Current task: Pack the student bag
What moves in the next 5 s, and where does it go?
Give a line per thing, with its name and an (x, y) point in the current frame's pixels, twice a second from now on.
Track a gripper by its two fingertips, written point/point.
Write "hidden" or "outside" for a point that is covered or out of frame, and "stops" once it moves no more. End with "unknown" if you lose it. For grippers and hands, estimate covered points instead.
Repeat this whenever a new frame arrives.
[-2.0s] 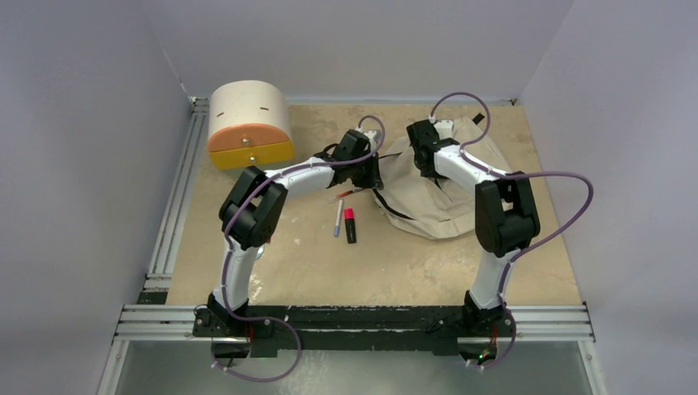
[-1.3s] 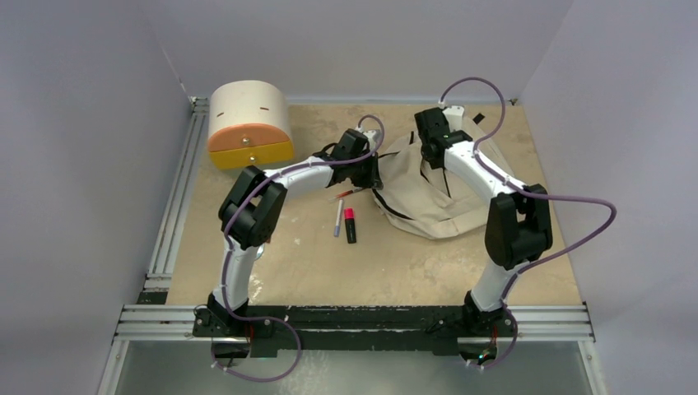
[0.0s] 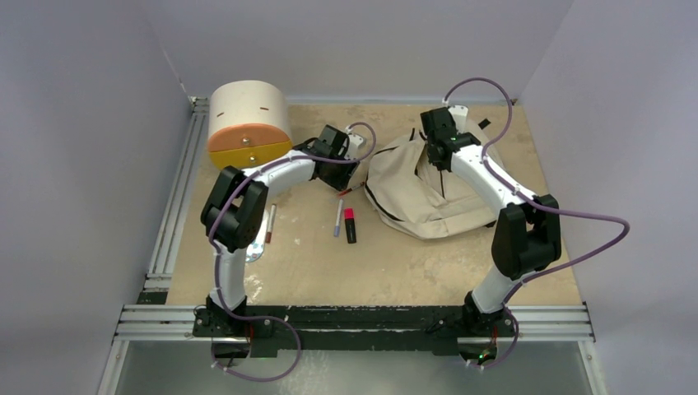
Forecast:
beige backpack: (436, 185) (436, 185) (436, 185) (433, 186) (430, 188) (428, 188) (427, 188) stops
thin red pen: (350, 192) (349, 192) (348, 192) (354, 180) (382, 163) (410, 170) (420, 170) (421, 170) (424, 169) hidden (429, 167)
robot's left gripper: (335, 180)/(346, 187) (345, 185)/(355, 193) (348, 190)/(349, 191) (342, 182)/(343, 182) (389, 171)/(391, 171) (412, 170)/(413, 170) (417, 175)/(418, 174) (423, 164)/(424, 164) (425, 167)/(426, 166) (433, 164)/(440, 159) (401, 165)/(410, 162)
robot's right gripper: (447, 160)/(447, 160) (447, 160)/(447, 160) (446, 160)/(446, 160) (446, 159)/(446, 159) (442, 158)/(442, 158) (439, 157)/(439, 157) (440, 156)/(440, 156) (436, 155)/(436, 155) (434, 155)/(434, 155) (433, 155)/(433, 155) (450, 152)/(450, 152)

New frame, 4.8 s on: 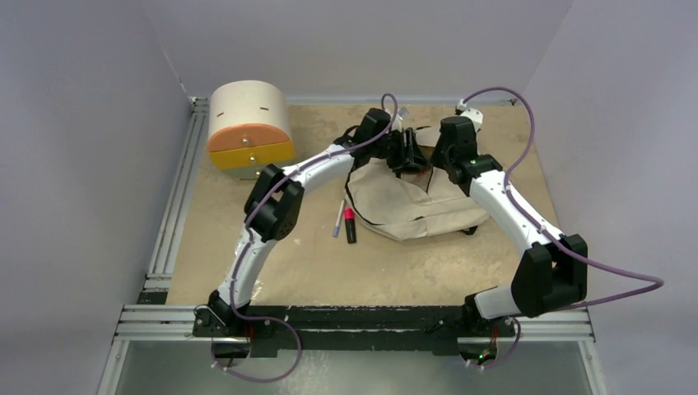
beige backpack: (420, 187) (429, 182) (433, 182) (434, 182) (434, 183) (434, 183) (433, 184) (430, 184) (423, 187) stops
thin red pen: (422, 169) (440, 165) (445, 168) (445, 168) (445, 168) (445, 168) (444, 168) (442, 168) (434, 170) stops
white and blue pen: (338, 218) (338, 218) (338, 218) (338, 218) (344, 207) (353, 187) (380, 177) (419, 174) (428, 174) (433, 177) (435, 178)
robot's left gripper: (420, 169)/(429, 166) (359, 175)/(371, 174) (329, 206)/(342, 206) (330, 218)/(342, 221) (338, 215)/(341, 216) (338, 200)/(340, 201) (401, 154)/(402, 155) (423, 170)/(424, 170) (432, 168)/(433, 168) (438, 163)/(439, 163) (431, 167)/(439, 166)
robot's right gripper: (440, 154)/(440, 154) (464, 150)/(464, 150) (463, 151)/(463, 151) (463, 151)/(463, 151) (464, 153)/(464, 153) (462, 153)/(462, 153) (456, 154)/(456, 154) (452, 155)/(452, 155) (440, 155)/(440, 155) stops

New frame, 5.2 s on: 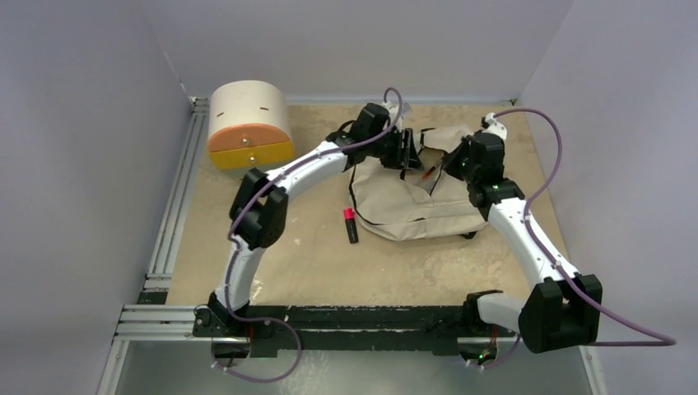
thin red pen: (432, 170) (439, 170) (445, 170) (445, 170) (443, 171) (439, 173) (426, 175) (417, 177) hidden (414, 177) (414, 177)
white and blue pen: (436, 178) (446, 176) (452, 175) (453, 175) (450, 176) (445, 179) hidden hidden hidden (414, 182) (414, 182)
black highlighter with pink cap: (351, 226) (351, 226) (351, 226) (351, 226) (357, 214) (366, 193) (395, 177) (414, 174) (417, 181) stops
robot's left gripper: (413, 167)/(422, 167) (347, 191)/(360, 192) (339, 221)/(352, 222) (343, 223)/(358, 224) (347, 223)/(354, 224) (345, 205)/(352, 205) (392, 174)/(399, 175) (412, 170)/(418, 171) (415, 178)/(421, 179) (419, 172)/(429, 173) (376, 172)/(391, 176)
robot's right gripper: (446, 157)/(446, 157) (462, 153)/(462, 153) (468, 153)/(468, 153) (466, 154)/(466, 154) (466, 155)/(466, 155) (457, 156)/(457, 156) (433, 163)/(433, 163) (427, 162)/(427, 162) stops

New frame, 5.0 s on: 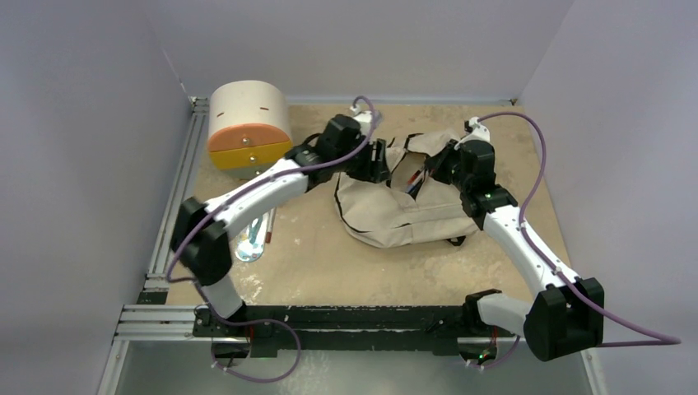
white marker with brown cap: (270, 224) (270, 224) (270, 224) (271, 223) (275, 223) (277, 223) (281, 223) (286, 222) (292, 222) (299, 217) (315, 197)
robot's left gripper: (374, 172)/(390, 176) (286, 214)/(306, 215) (266, 222)/(285, 220) (267, 226)/(284, 224) (273, 224)/(284, 222) (276, 223)/(290, 222) (281, 221)/(295, 222) (285, 220)/(296, 221) (292, 221)/(299, 221) (297, 221)/(300, 221) (311, 198)/(314, 198)

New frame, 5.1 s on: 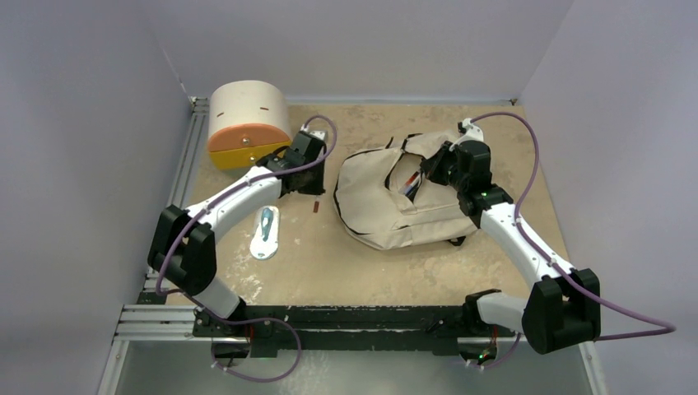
white marker with brown cap: (318, 193) (384, 174) (401, 176) (412, 179) (412, 182) (410, 183) hidden hidden hidden hidden hidden
robot's left gripper: (319, 190)/(322, 191) (384, 170)/(387, 170) (403, 178)/(406, 179) (417, 172)/(419, 173) (409, 174)/(418, 177) (355, 162)/(365, 163) (355, 174)/(365, 174) (368, 160)/(377, 160) (388, 135)/(398, 136) (397, 141)/(407, 142) (396, 143)/(407, 144)
robot's right gripper: (422, 163)/(422, 163) (421, 163)/(421, 163) (421, 163)/(421, 163) (421, 164)/(421, 164) (421, 164)/(421, 164) (407, 166)/(412, 166) (385, 169)/(393, 169) (416, 139)/(423, 141) (414, 148)/(421, 150) stops

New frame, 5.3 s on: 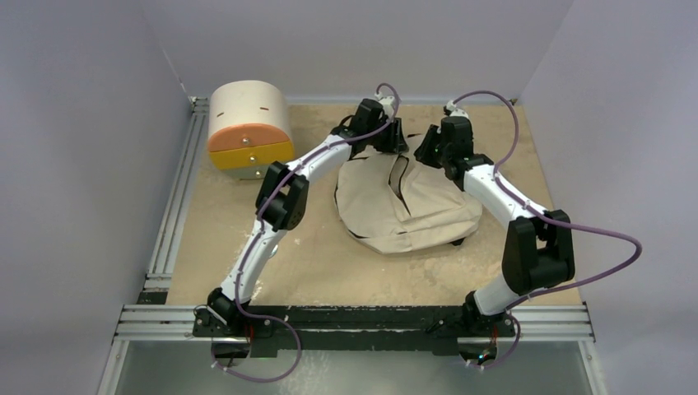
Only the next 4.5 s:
beige backpack: (407, 197) (407, 197) (407, 197) (407, 199) (407, 202) (407, 204) (407, 208) (407, 209) (409, 212) (413, 220)
robot's left gripper: (401, 149)/(408, 150) (403, 149)/(407, 150) (405, 147)/(409, 148) (405, 148)/(406, 148) (403, 147)/(404, 148) (404, 146)/(405, 147) (397, 161)/(398, 161) (408, 173)/(409, 174) (405, 185)/(405, 185) (413, 204)/(414, 205)
robot's right gripper: (416, 152)/(422, 154) (416, 153)/(422, 155) (416, 154)/(422, 155) (417, 155)/(423, 157) (410, 153)/(415, 155) (407, 152)/(412, 154) (402, 154)/(407, 156) stops

